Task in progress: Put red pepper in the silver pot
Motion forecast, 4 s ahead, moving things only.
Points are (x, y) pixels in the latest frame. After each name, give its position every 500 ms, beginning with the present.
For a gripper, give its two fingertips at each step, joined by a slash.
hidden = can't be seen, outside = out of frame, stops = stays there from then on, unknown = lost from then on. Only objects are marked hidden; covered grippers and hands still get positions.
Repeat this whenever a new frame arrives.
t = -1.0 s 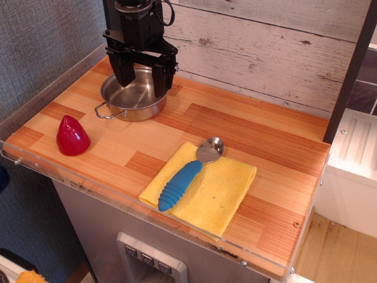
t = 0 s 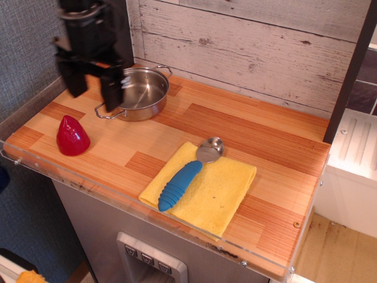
red toy pepper: (72, 137) (72, 137) (72, 137) (78, 124) (100, 96) (121, 85) (130, 91) (137, 96) (137, 96)
black robot gripper: (78, 95)/(111, 109) (69, 110)/(98, 122) (60, 124)/(84, 135) (61, 117)/(84, 126) (83, 90)/(106, 97) (105, 73)/(130, 80) (113, 69)/(142, 77) (120, 66)/(153, 75) (122, 71)/(156, 81)

